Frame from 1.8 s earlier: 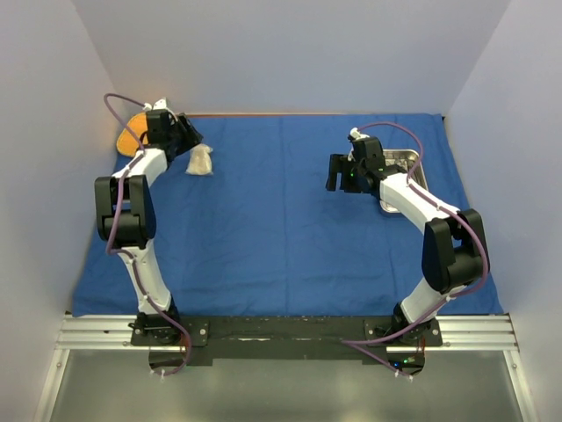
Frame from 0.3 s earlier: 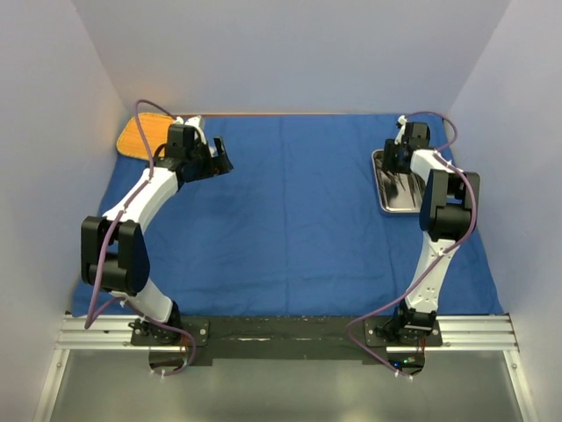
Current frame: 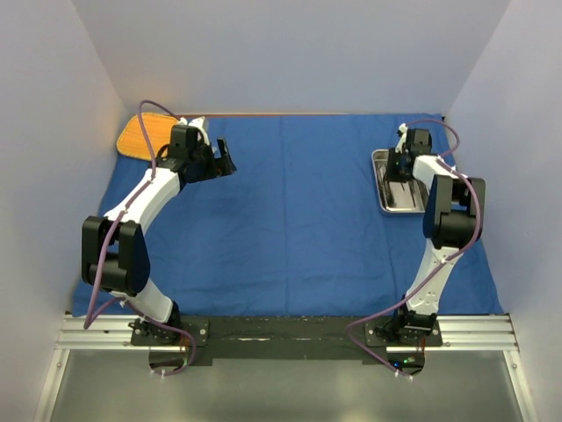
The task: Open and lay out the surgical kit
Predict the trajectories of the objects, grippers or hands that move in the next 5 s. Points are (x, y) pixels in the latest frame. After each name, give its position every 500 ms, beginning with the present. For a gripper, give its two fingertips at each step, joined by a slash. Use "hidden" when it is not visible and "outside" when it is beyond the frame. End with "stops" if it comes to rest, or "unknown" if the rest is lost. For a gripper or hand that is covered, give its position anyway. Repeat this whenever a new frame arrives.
steel tweezers: (393, 186) (393, 186) (393, 186) (393, 186) (393, 186) (389, 184) (358, 175) (300, 182) (291, 193) (286, 199) (285, 200)
robot's left gripper: (209, 175)/(235, 169) (212, 176)/(238, 170) (213, 177)/(238, 171) (214, 178)/(238, 173) (214, 178)/(239, 173) (214, 179)/(239, 174) (218, 159)/(243, 161) (248, 163)/(266, 172) (262, 183)/(269, 203) (278, 186)/(279, 206) (279, 190)/(279, 201)
robot's right gripper: (385, 179)/(389, 180) (384, 181)/(394, 184) (387, 183)/(392, 184) (389, 188)/(392, 189) (390, 194)/(394, 195) (393, 198)/(393, 198) (360, 167)/(360, 167) (308, 186)/(308, 186) (298, 198)/(298, 198) (294, 203)/(294, 203) (294, 203)/(294, 203)

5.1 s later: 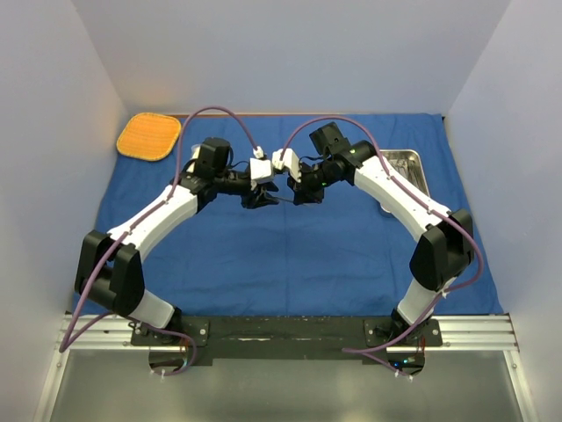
steel tweezers: (285, 200) (285, 199) (284, 193) (278, 182) (252, 157) hidden hidden hidden (249, 161) stops
robot's left gripper: (278, 190)/(279, 202) (278, 194)/(278, 199) (279, 198)/(279, 198) (265, 183)/(265, 183) (247, 164)/(247, 164) (246, 160)/(246, 160) (246, 168)/(248, 168) (244, 170)/(251, 170) (221, 139)/(251, 141) (208, 163)/(239, 167) (209, 166)/(239, 171)
robot's right gripper: (294, 202)/(294, 202) (295, 201)/(295, 201) (295, 201)/(295, 200) (313, 190)/(327, 171) (330, 182)/(354, 176) (332, 179)/(356, 174) (332, 180)/(356, 175) (333, 182)/(357, 176) (358, 169)/(384, 171) (388, 187)/(400, 191) (382, 190)/(390, 192)

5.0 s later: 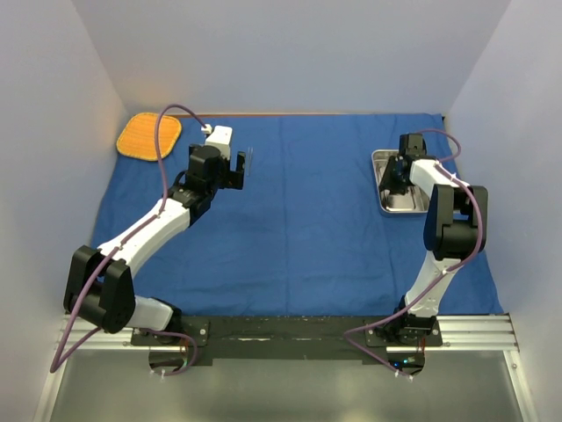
steel tweezers: (387, 189) (387, 189) (388, 187) (392, 174) (320, 177) (302, 194) (298, 200) (297, 202) (297, 199) (287, 184) (271, 160)
robot's left gripper: (209, 166)/(239, 171) (210, 166)/(240, 172) (211, 166)/(241, 172) (217, 167)/(247, 174) (247, 166)/(268, 185) (275, 177)/(281, 202) (284, 187)/(285, 200) (285, 197)/(285, 200) (286, 199)/(286, 199) (277, 194)/(277, 194) (270, 164)/(270, 164)
robot's right gripper: (382, 190)/(390, 192) (385, 192)/(388, 193) (390, 189)/(390, 189) (392, 169)/(392, 169) (322, 171)/(322, 171) (302, 194)/(302, 194) (297, 200)/(297, 200) (296, 201)/(296, 201) (296, 202)/(296, 199) (307, 185)/(318, 173) (313, 185)/(328, 178)

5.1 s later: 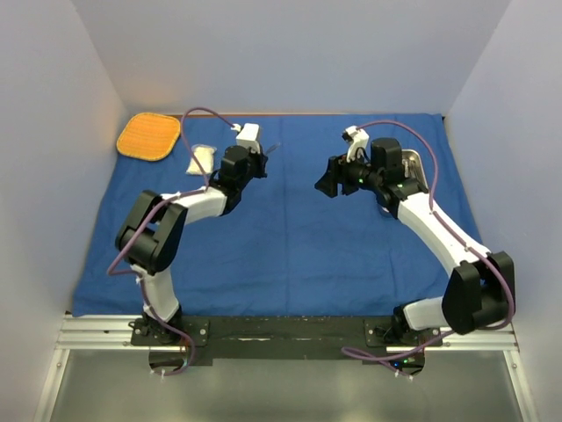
robot's left gripper: (266, 157)/(266, 157) (263, 149)/(263, 149) (262, 157)/(262, 157) (262, 161)/(264, 161) (258, 164)/(267, 164) (263, 168)/(268, 168) (265, 169)/(266, 169) stops
robot's right gripper: (316, 185)/(331, 179) (322, 192)/(342, 184) (327, 194)/(353, 183) stops

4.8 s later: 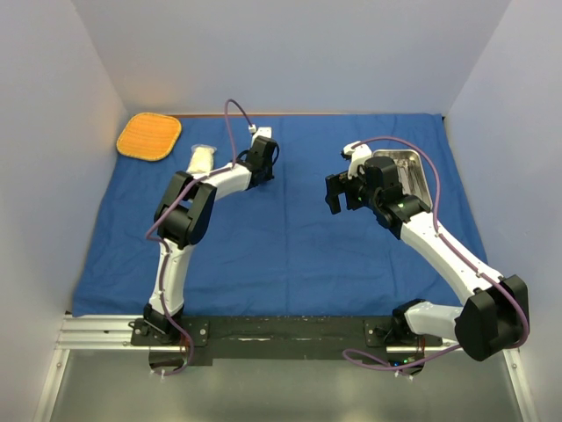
flat steel instrument: hidden hidden hidden (383, 186) (383, 186) (383, 186) (383, 186) (386, 181) (392, 165) (345, 170) (308, 200)
robot's left gripper: (262, 172)/(265, 172) (263, 173)/(264, 173) (258, 174)/(268, 174) (234, 150)/(264, 153) (218, 171)/(247, 178) (218, 172)/(247, 180) (219, 173)/(248, 180) (220, 174)/(249, 183) (235, 155)/(261, 172) (269, 148)/(285, 175) (305, 172)/(310, 198)
robot's right gripper: (326, 199)/(353, 187) (326, 199)/(353, 187) (328, 198)/(355, 187) (374, 171)/(403, 178) (384, 184)/(403, 188) (382, 182)/(392, 183) (384, 184)/(386, 184) (384, 184)/(384, 184) (393, 170)/(393, 170) (346, 180)/(346, 180) (315, 208)/(315, 208)

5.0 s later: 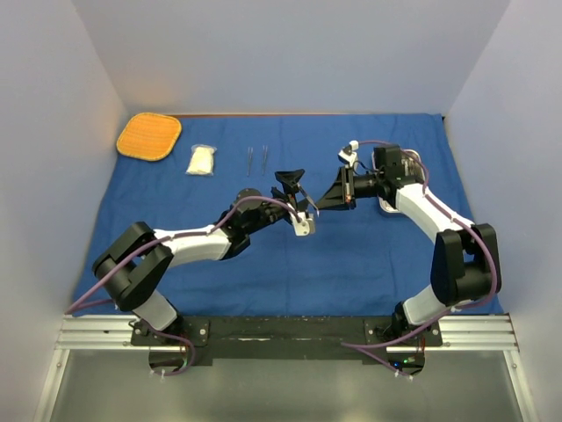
flat steel instrument: (308, 200) (307, 206) (305, 200) hidden (304, 177) (304, 178) (305, 180) (305, 178) (308, 173) stops
robot's left gripper: (304, 171)/(310, 198) (307, 197)/(307, 198) (304, 197)/(304, 198) (306, 197)/(306, 198) (304, 197)/(304, 197) (311, 195)/(311, 195) (313, 192)/(313, 193) (305, 189)/(309, 195) (301, 177)/(307, 183) (302, 180)/(305, 183) (304, 186)/(304, 186)
robot's right gripper: (315, 206)/(315, 206) (314, 213)/(314, 213) (315, 204)/(319, 208) (322, 183)/(334, 184) (319, 178)/(329, 176) (303, 175)/(308, 169) (298, 167)/(298, 167) (299, 159)/(299, 159) (301, 157)/(301, 157) stops

